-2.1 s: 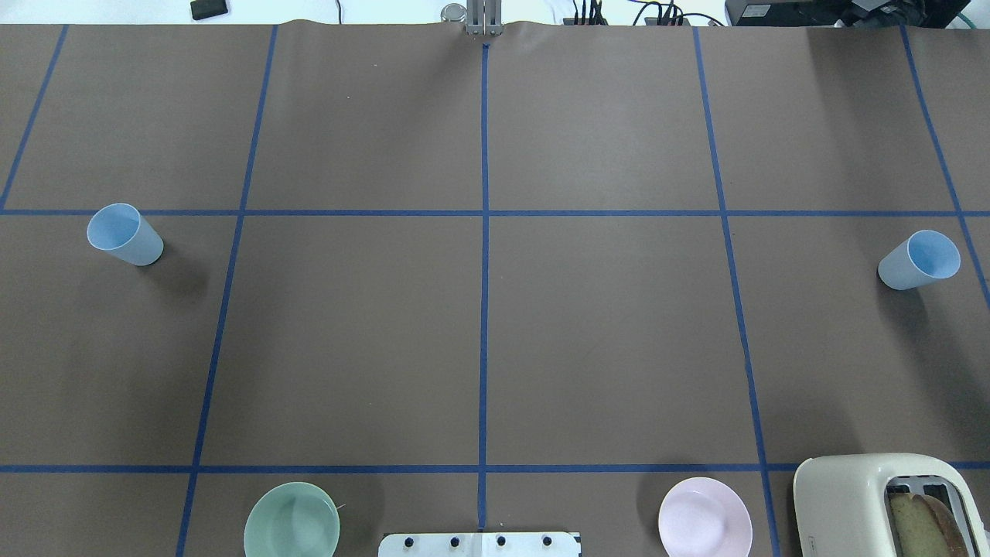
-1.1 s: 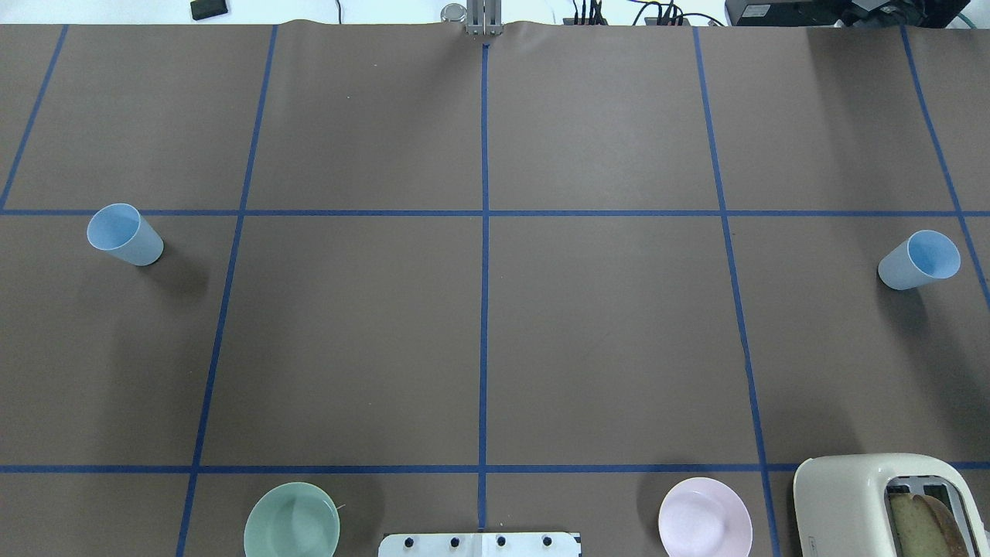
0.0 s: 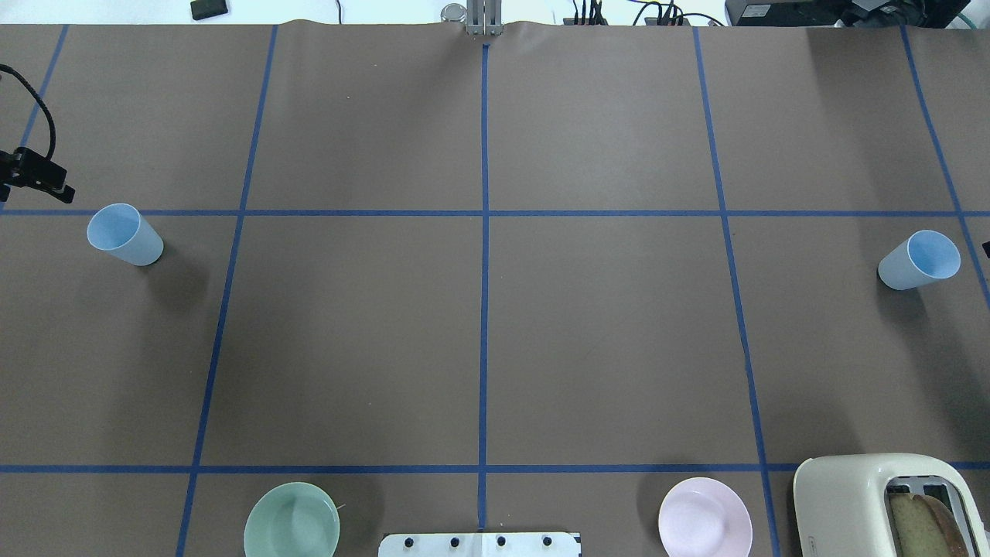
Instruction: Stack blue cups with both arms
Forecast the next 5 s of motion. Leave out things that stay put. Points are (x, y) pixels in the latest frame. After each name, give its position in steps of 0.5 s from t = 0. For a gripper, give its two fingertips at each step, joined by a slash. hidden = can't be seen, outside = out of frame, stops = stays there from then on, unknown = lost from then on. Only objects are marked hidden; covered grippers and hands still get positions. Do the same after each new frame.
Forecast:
light blue cup: (124, 234) (124, 234) (124, 234) (124, 234) (126, 233) (134, 230) (176, 215) (266, 193) (379, 229) (441, 269) (464, 283)
robot's left gripper: (8, 194)/(68, 197) (31, 195)/(87, 197) (49, 203)/(98, 205) (67, 212)/(114, 213) (92, 222)/(114, 223) (105, 223)/(109, 223) (135, 211)/(136, 211) (236, 192)/(238, 191) (361, 235)/(362, 235) (414, 275)/(415, 274) (436, 287)/(438, 286)
robot's right gripper: (987, 250)/outside (972, 246)/outside (969, 245)/outside (969, 245)/outside (969, 245)/outside (966, 245)/outside (963, 244)/outside (954, 237)/outside (937, 245)/(981, 230) (925, 257)/(962, 242) (924, 254)/(948, 245)

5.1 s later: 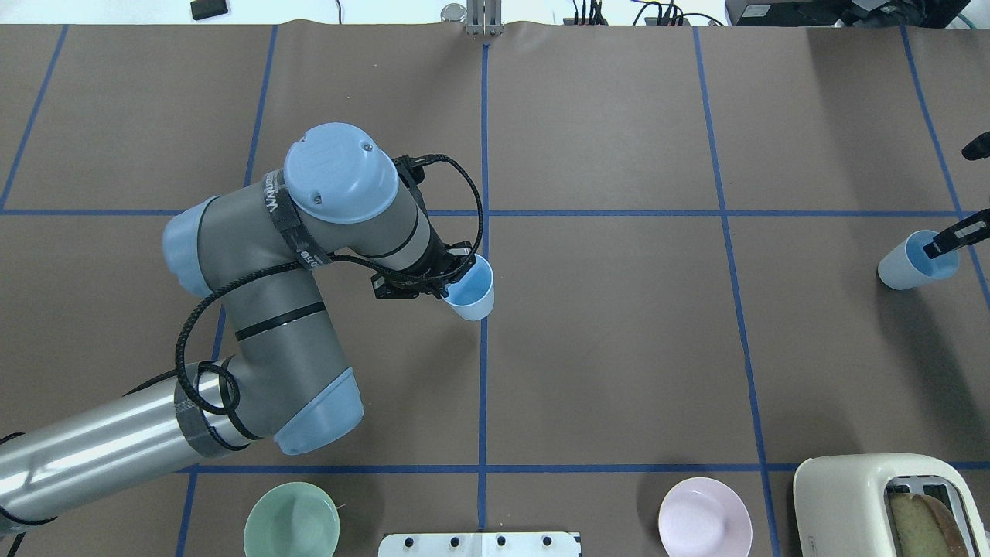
light blue cup: (469, 286) (476, 292) (480, 297) (476, 303) (470, 308) stops
light blue cup: (919, 258) (912, 250) (903, 236) (880, 208) (833, 175) (745, 175) (648, 188) (565, 206) (505, 235) (475, 266) (467, 286)
robot's left gripper: (440, 289)/(442, 289) (456, 296)/(458, 296) (452, 299)/(454, 299) (449, 303)/(454, 301) (441, 306)/(464, 298) (389, 285)/(443, 272) (313, 253)/(380, 248) (235, 230)/(301, 233) (206, 235)/(270, 241) stops
robot's right gripper: (926, 253)/(943, 246) (933, 246)/(935, 246) (923, 226)/(924, 225) (902, 198)/(903, 197) (864, 165)/(865, 165) (765, 162)/(767, 162) (665, 184)/(667, 184) (587, 203)/(589, 203) (526, 234)/(528, 233) (500, 263)/(502, 263) (493, 282)/(495, 282)

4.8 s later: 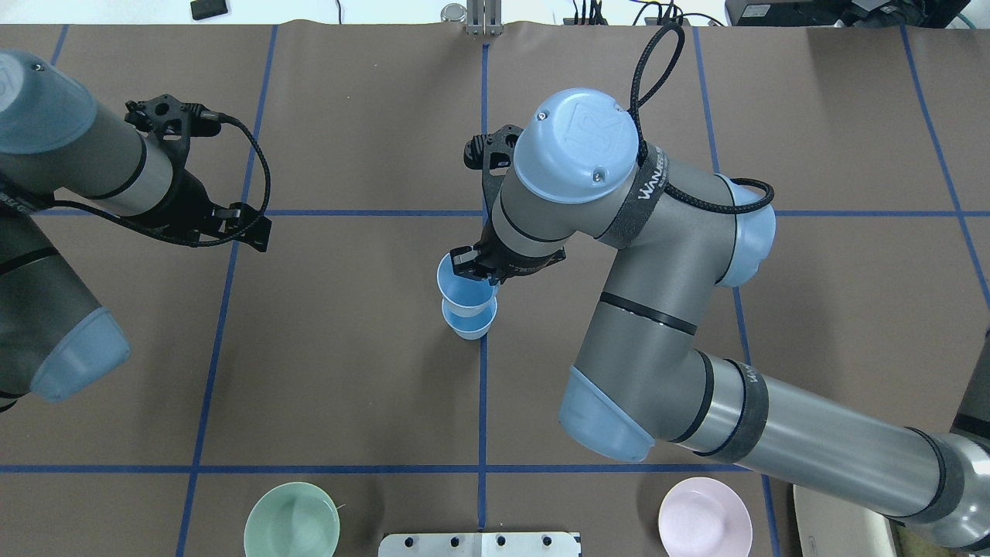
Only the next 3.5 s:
light blue cup: (467, 283) (467, 292) (467, 300) stops
robot's left gripper: (200, 239)/(263, 244) (200, 240)/(263, 245) (201, 240)/(264, 245) (198, 235)/(261, 240) (129, 200)/(190, 210) outside/(48, 188) outside outside
robot's right gripper: (493, 277)/(495, 277) (494, 283)/(496, 283) (489, 285)/(497, 284) (477, 270)/(532, 261) (607, 172)/(671, 164) (788, 137)/(853, 125) (978, 162)/outside outside

